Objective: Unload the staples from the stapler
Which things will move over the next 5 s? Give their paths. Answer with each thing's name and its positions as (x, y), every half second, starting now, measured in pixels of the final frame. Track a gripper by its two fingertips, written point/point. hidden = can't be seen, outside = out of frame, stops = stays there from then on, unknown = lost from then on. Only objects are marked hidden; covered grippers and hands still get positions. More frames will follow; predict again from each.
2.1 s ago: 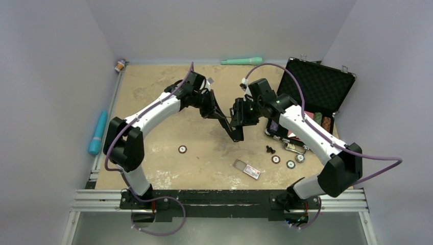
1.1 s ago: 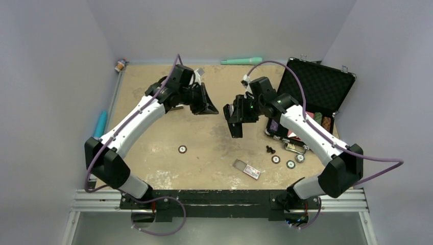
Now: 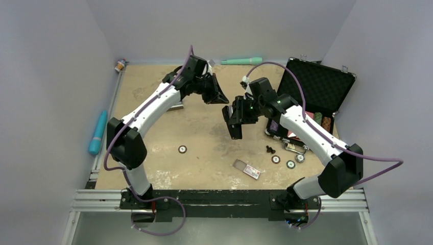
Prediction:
black stapler: (234, 122) (234, 124) (234, 125) (234, 122) (235, 120) (236, 118) (250, 106) (248, 107) (238, 100) (234, 84) (234, 82)
robot's left gripper: (228, 102)/(228, 102) (228, 106)/(228, 106) (223, 116)/(223, 116) (220, 124)/(220, 124) (222, 126)/(222, 126) (222, 124)/(222, 124) (209, 136)/(212, 134) (197, 133)/(209, 127) (205, 111)/(212, 109) (217, 96)/(219, 96) (231, 91)/(232, 90)
robot's right gripper: (230, 122)/(237, 122) (230, 123)/(236, 123) (231, 124)/(237, 124) (230, 117)/(236, 117) (229, 113)/(235, 114) (230, 112)/(236, 113) (246, 101)/(252, 103) (244, 104)/(250, 106) (234, 96)/(239, 99) (232, 78)/(233, 81) (233, 74)/(233, 76)

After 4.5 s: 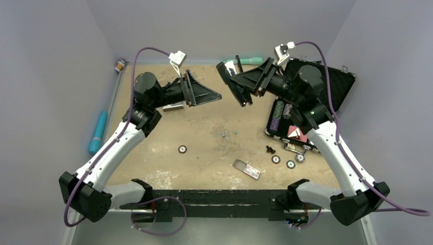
black stapler: (234, 83) (234, 82) (233, 81) (234, 81) (235, 82) (235, 88) (227, 96) (195, 107) (174, 121) (175, 122) (179, 116)
robot's left gripper: (219, 96)/(221, 95) (232, 91)/(232, 90) (239, 91)/(240, 89) (244, 92)/(245, 91) (244, 94)/(245, 93) (241, 100)/(243, 99) (233, 107)/(236, 106) (198, 116)/(203, 115) (170, 132)/(175, 130) (174, 134)/(179, 132) (181, 123)/(186, 121)
robot's right gripper: (232, 77)/(233, 80) (233, 74)/(233, 76) (231, 74)/(232, 77) (231, 74)/(232, 78) (232, 77)/(233, 79) (231, 78)/(233, 84) (237, 76)/(245, 86) (240, 85)/(252, 94) (241, 93)/(254, 100) (242, 96)/(256, 102) (241, 97)/(255, 104)

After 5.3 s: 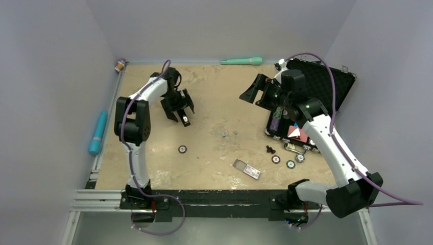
small silver staple strip: (223, 135) (223, 135) (223, 135) (223, 135) (223, 135) (223, 135) (223, 135) (223, 136) (221, 137) (223, 131) (233, 145)
robot's left gripper: (179, 121)/(194, 113) (170, 113)/(188, 104) (159, 142)/(178, 136) (160, 151)/(179, 147) (156, 150)/(175, 145) (154, 148)/(173, 144) stops
robot's right gripper: (241, 96)/(256, 102) (239, 108)/(254, 110) (218, 132)/(232, 129) (223, 136)/(237, 133) (219, 133)/(231, 131) (218, 134)/(228, 133) (221, 135)/(228, 134) (222, 134)/(226, 134) (220, 136)/(222, 136) (222, 129)/(224, 129) (233, 144)/(235, 144)

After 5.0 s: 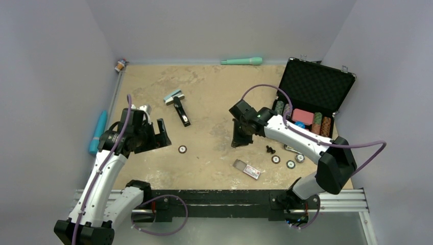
small silver staple strip: (233, 147) (239, 161) hidden hidden hidden (242, 164) (242, 164) (242, 164) hidden hidden (244, 165)
robot's right gripper: (233, 145)/(235, 145) (239, 160)/(241, 160) (242, 168)/(244, 168) (241, 166)/(243, 166) (243, 166)/(245, 166) (240, 163)/(245, 163) (240, 161)/(243, 161) (238, 162)/(239, 162) (240, 165)/(241, 165) (243, 165)/(245, 165) (229, 144)/(238, 145)

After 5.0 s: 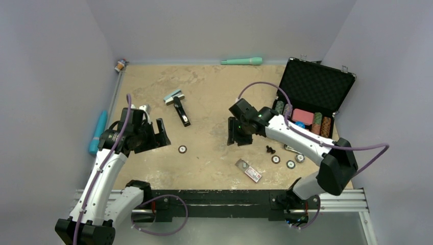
small silver staple strip: hidden hidden (235, 133) (235, 133) (235, 133) (235, 133) (235, 133) (234, 134) (229, 133) (231, 142) (238, 158)
robot's right gripper: (229, 144)/(238, 144) (230, 131)/(243, 129) (226, 123)/(245, 121) (225, 125)/(240, 122) (231, 132)/(240, 130) (232, 132)/(239, 131) (233, 133)/(236, 132) (233, 133)/(235, 132) (229, 133)/(231, 133) (231, 140)/(233, 140) (240, 160)/(242, 160)

